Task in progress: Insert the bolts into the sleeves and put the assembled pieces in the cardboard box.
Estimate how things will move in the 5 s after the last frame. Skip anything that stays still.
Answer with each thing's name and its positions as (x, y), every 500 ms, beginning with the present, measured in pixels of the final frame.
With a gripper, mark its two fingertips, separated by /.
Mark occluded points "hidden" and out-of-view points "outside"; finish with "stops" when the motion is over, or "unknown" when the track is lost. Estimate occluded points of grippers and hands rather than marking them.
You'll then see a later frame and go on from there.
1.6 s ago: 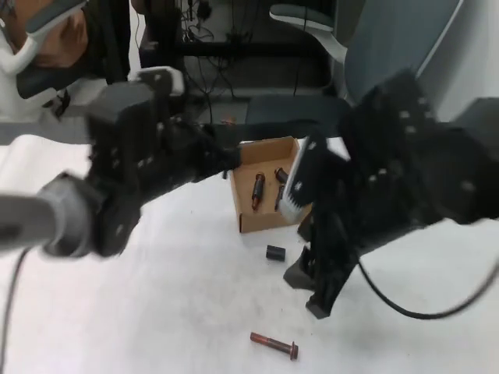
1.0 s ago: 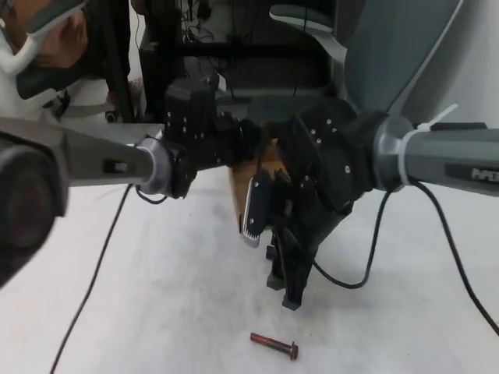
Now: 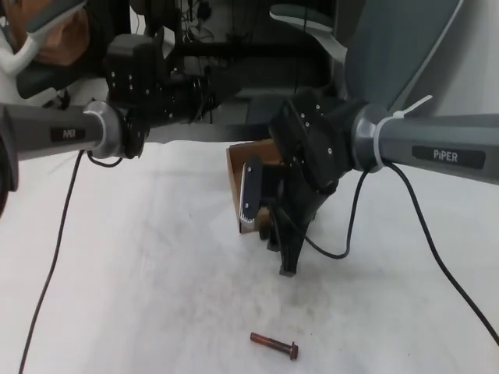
black sleeve: (268, 234) hidden hidden hidden hidden hidden hidden hidden hidden (384, 221) (392, 237)
left gripper: (230, 72)/(239, 84) (233, 75)/(242, 89) (235, 78)/(244, 93) (226, 82)/(234, 95) (217, 86)/(224, 97) (213, 91)/(219, 101) (215, 98)/(220, 107) (217, 105)/(222, 113) (217, 114)/(220, 123) (259, 280)/(250, 302) (270, 337)/(261, 362)
right gripper: (272, 248)/(277, 224) (269, 253)/(269, 229) (265, 259)/(261, 234) (258, 257)/(256, 235) (251, 256)/(252, 236) (247, 255)/(249, 236) (248, 253)/(249, 237) (249, 251)/(249, 238) (285, 202)/(289, 193) (361, 226)/(370, 211) (384, 251)/(396, 235)

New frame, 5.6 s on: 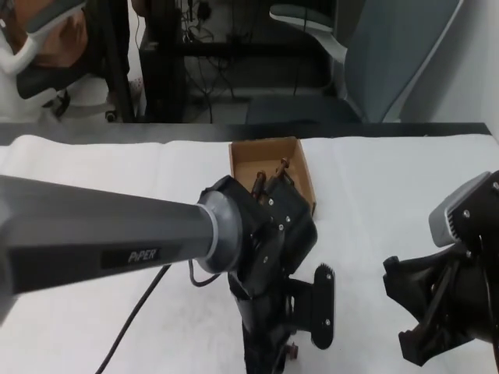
rusty flange bolt: (275, 345) (301, 270) (327, 195) (336, 204) (352, 221) (351, 223) (351, 253) (359, 270) (320, 179) (293, 180) (265, 180)
black sleeve: (393, 267) (397, 289) (402, 312) (380, 284) (352, 267) (348, 278) hidden (359, 259) (320, 173) (293, 173) (265, 173)
left gripper: (276, 343)/(271, 355) (302, 268)/(301, 280) (327, 192)/(331, 205) (338, 185)/(348, 201) (355, 199)/(364, 216) (355, 203)/(364, 218) (357, 232)/(366, 251) (308, 130)/(366, 184) (136, 154)/(145, 164) (96, 171)/(105, 180) (55, 188)/(64, 195)
right gripper: (385, 280)/(397, 265) (389, 303)/(401, 288) (394, 326)/(405, 311) (371, 306)/(385, 285) (342, 288)/(358, 264) (338, 299)/(353, 273) (337, 300)/(353, 275) (349, 268)/(363, 252) (313, 183)/(323, 169) (310, 146)/(318, 131) (306, 109)/(313, 93)

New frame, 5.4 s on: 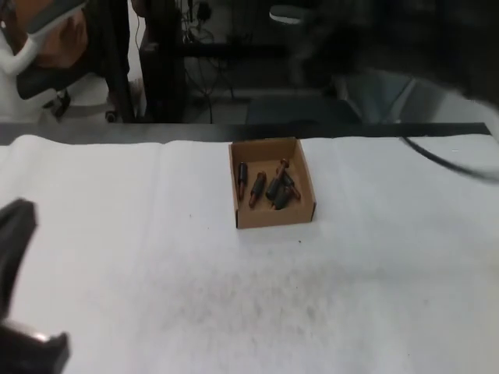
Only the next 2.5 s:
rusty flange bolt: (242, 180) (248, 181) (253, 182) stops
black sleeve: (242, 173) (249, 175) (254, 175) stops
left gripper: (23, 201)/(32, 207) (35, 194)/(46, 201) (49, 185)/(59, 194) (56, 249)/(65, 257) (64, 296)/(72, 304) (75, 320)/(82, 327)
right gripper: (302, 79)/(310, 62) (416, 133)/(422, 118) (475, 210)/(483, 196) (480, 286)/(487, 272) (479, 332)/(486, 318) (468, 335)/(475, 321)

